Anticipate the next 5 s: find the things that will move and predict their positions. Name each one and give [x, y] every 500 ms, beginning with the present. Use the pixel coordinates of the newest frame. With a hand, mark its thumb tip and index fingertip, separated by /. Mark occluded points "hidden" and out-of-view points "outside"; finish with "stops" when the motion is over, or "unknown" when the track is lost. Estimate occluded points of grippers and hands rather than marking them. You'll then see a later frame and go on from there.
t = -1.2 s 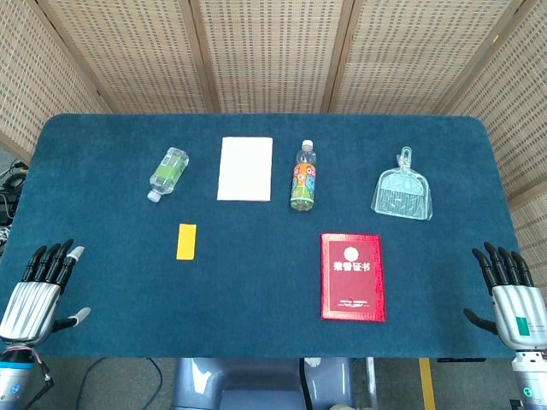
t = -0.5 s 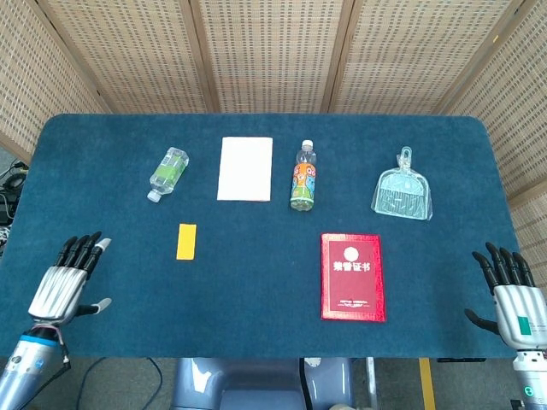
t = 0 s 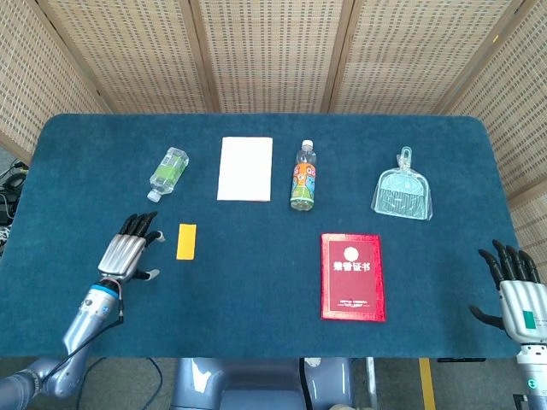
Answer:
yellow tape strip: [186, 242] [186, 242] [186, 242] [186, 241] [186, 240] [186, 238] [186, 238] [188, 232] [207, 210] [244, 221] [262, 266]
left robot hand: [157, 272]/[162, 238] [174, 262]/[176, 241] [180, 264]/[183, 243] [183, 262]/[186, 242] [183, 255]/[186, 236] [184, 252]/[185, 240] [185, 251]/[183, 248] [186, 238]/[185, 234] [203, 206]/[204, 201] [236, 219]/[235, 216] [250, 264]/[249, 260]

